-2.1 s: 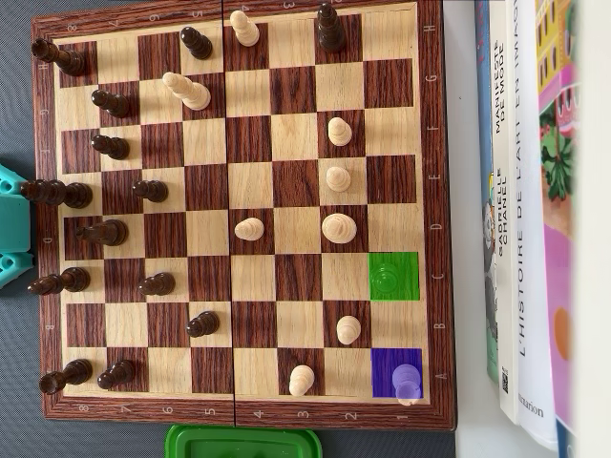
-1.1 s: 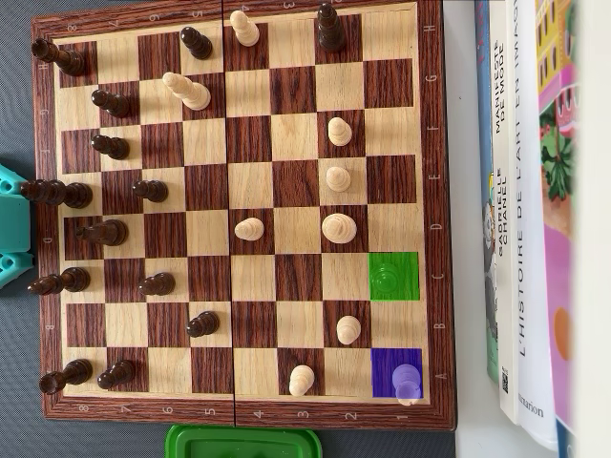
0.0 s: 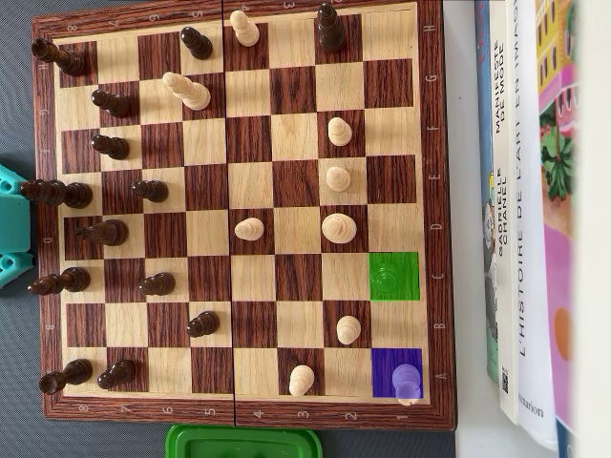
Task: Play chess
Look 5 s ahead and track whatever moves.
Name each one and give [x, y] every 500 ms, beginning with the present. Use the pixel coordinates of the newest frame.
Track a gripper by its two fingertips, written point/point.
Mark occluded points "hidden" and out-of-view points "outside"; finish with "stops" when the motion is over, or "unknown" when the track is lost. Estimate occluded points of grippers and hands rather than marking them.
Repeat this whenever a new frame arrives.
gripper: outside outside outside outside outside outside outside outside [144, 189]/[140, 267] [259, 213]/[258, 266] [326, 218]/[325, 264]

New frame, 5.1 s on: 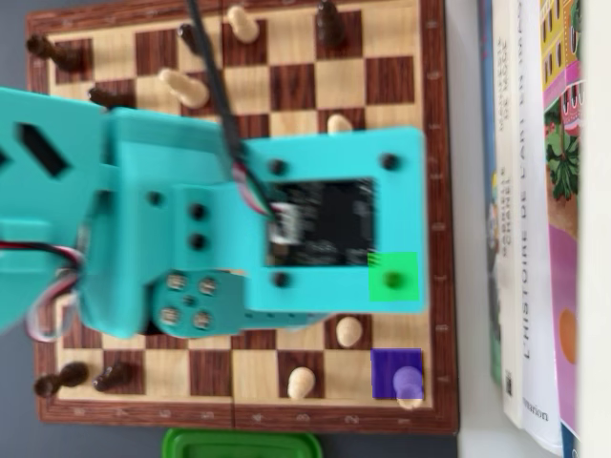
gripper: [343, 219]/[342, 265] [383, 263]/[379, 306] [390, 257]/[387, 296] [401, 258]/[399, 295] [398, 257]/[396, 293] [397, 256]/[394, 292] [397, 258]/[395, 283] [396, 259]/[395, 271] [404, 261]/[403, 274] [349, 307]/[346, 321] [274, 403]/[270, 417]

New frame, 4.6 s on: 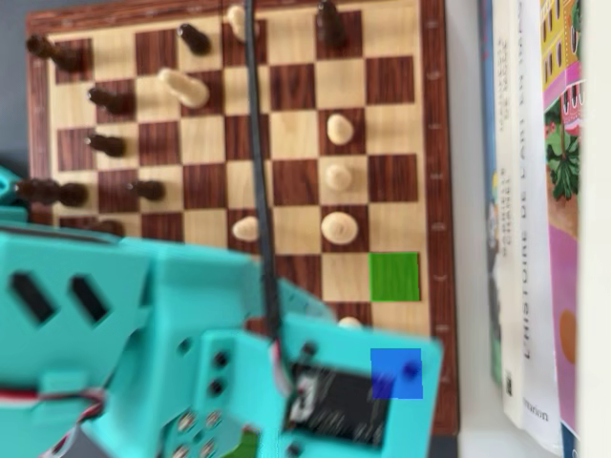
gripper: [335, 322]/[332, 337] [256, 424]/[252, 438] outside outside outside outside [294, 384]/[290, 410] [354, 380]/[350, 407] [399, 385]/[396, 410] [416, 382]/[413, 411] [417, 377]/[412, 412]

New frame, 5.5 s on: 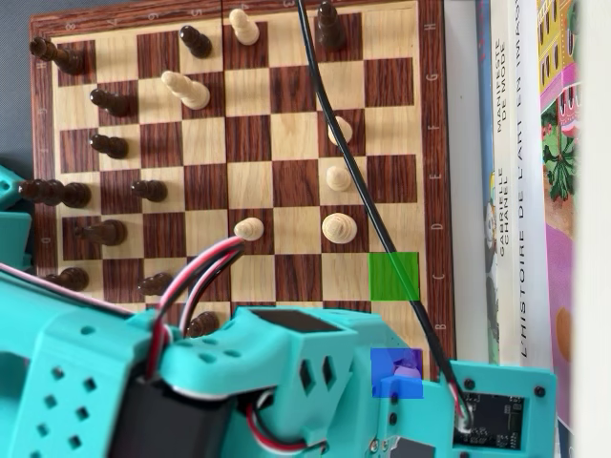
white rook: [407, 384] [407, 384] [407, 384] [407, 384] [407, 384] [407, 387] [411, 390] [422, 385] hidden hidden hidden
gripper: [413, 364]/[409, 396] [417, 360]/[413, 392] [421, 366]/[417, 398] [418, 375]/[414, 406] [418, 375]/[415, 399] [416, 380]/[414, 393] [417, 381]/[415, 393] [434, 364]/[433, 377] [414, 310]/[414, 322] [408, 262]/[408, 274] [406, 261]/[405, 272]

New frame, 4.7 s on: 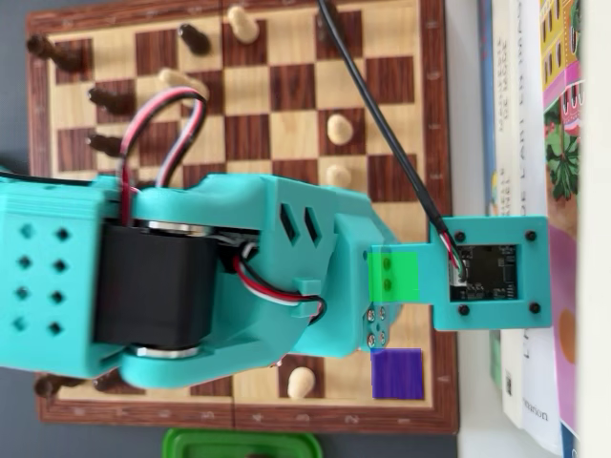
gripper: [403, 261]/[403, 273] [404, 263]/[404, 274] [397, 263]/[397, 274] [397, 263]/[397, 276] [397, 263]/[397, 288] [398, 262]/[398, 288] [410, 264]/[410, 293] [358, 263]/[357, 296] [270, 250]/[269, 283] [198, 223]/[198, 253] [166, 204]/[167, 230]

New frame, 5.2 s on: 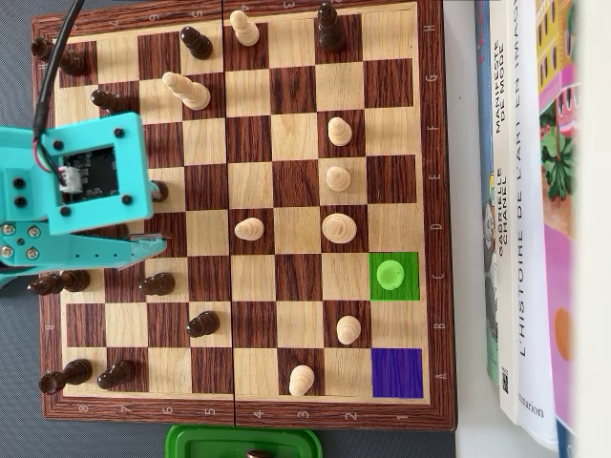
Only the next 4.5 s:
gripper: [161, 201]/[163, 226] [161, 203]/[162, 227] [170, 204]/[172, 228] [201, 199]/[202, 225] [190, 180]/[190, 215] outside outside outside outside outside

